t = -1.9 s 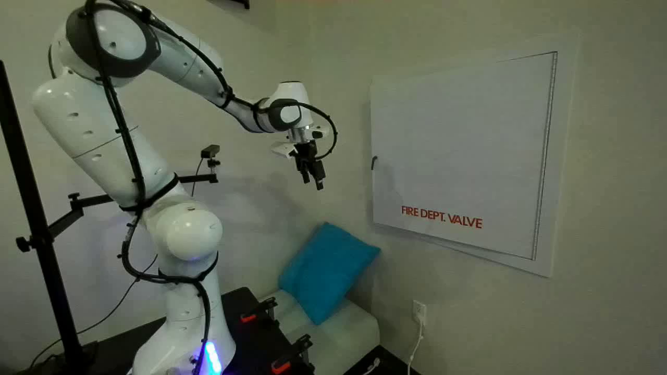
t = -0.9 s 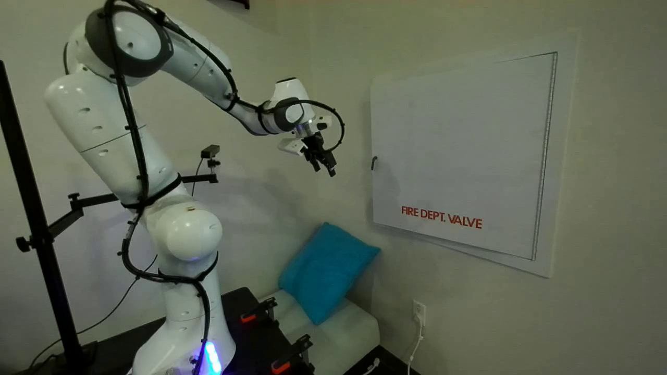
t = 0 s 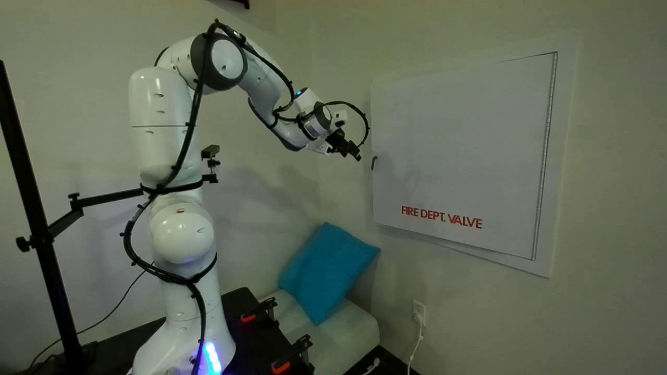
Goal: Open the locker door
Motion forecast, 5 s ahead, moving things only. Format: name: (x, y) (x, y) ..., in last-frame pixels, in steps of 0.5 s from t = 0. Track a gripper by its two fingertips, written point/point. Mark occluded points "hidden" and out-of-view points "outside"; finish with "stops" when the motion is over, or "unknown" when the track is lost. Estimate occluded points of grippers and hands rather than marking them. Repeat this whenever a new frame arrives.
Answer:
gripper: (359, 158)/(346, 155) (359, 158)/(345, 155) (362, 160)/(349, 157) (363, 165)/(350, 159) (367, 164)/(356, 159) (373, 164)/(361, 159) (376, 161)/(365, 156) (378, 163)/(369, 159) (379, 163)/(371, 159) (374, 160)/(373, 160) (374, 161)/(372, 160)

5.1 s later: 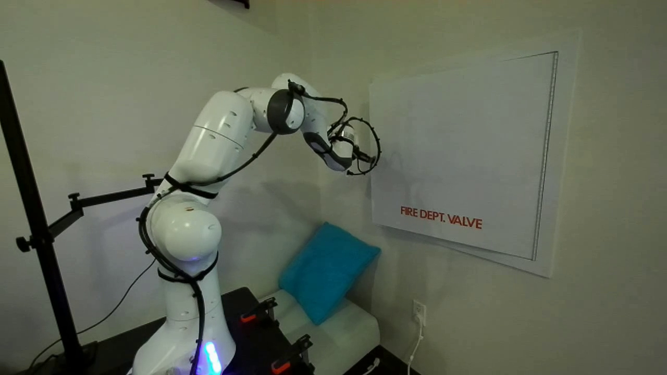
white locker door: (456, 155) (454, 156) (450, 157) (447, 158) (445, 158) stops
gripper: (373, 161)/(371, 160) (367, 162)/(365, 162) (360, 165)/(358, 164) (354, 167)/(352, 166) (350, 169)/(348, 168) (346, 172)/(344, 170) (360, 150)/(351, 143) (355, 169)/(340, 159) (335, 195)/(320, 187) (320, 199)/(305, 192) (316, 190)/(301, 186)

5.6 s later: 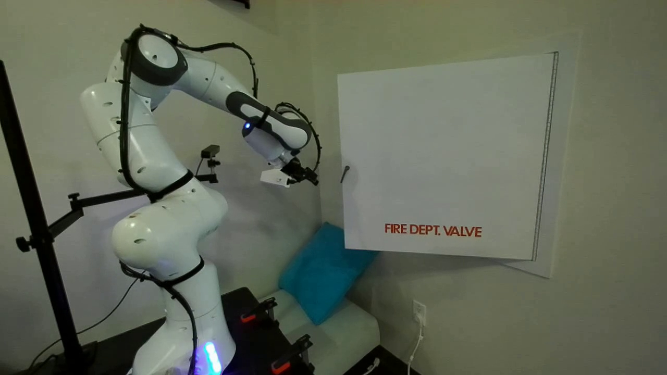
gripper: (315, 184)/(299, 181) (312, 191)/(296, 190) (316, 195)/(300, 197) (323, 195)/(313, 198) (326, 202)/(325, 202) (333, 201)/(333, 201) (345, 196)/(344, 196) (344, 199)/(344, 199) (343, 204)/(343, 204) (343, 212)/(343, 212) (366, 214)/(366, 214)

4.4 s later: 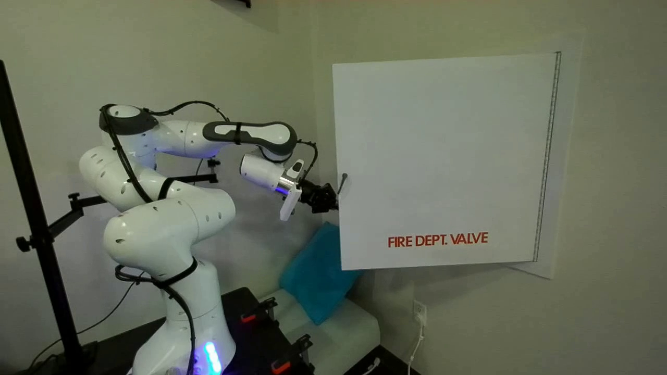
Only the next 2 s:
white locker door: (442, 162) (447, 166) (462, 169) (468, 170) (474, 171)
gripper: (342, 210)/(342, 210) (362, 212)/(362, 212) (375, 224)/(375, 224) (378, 221)/(378, 221) (377, 179)/(377, 179)

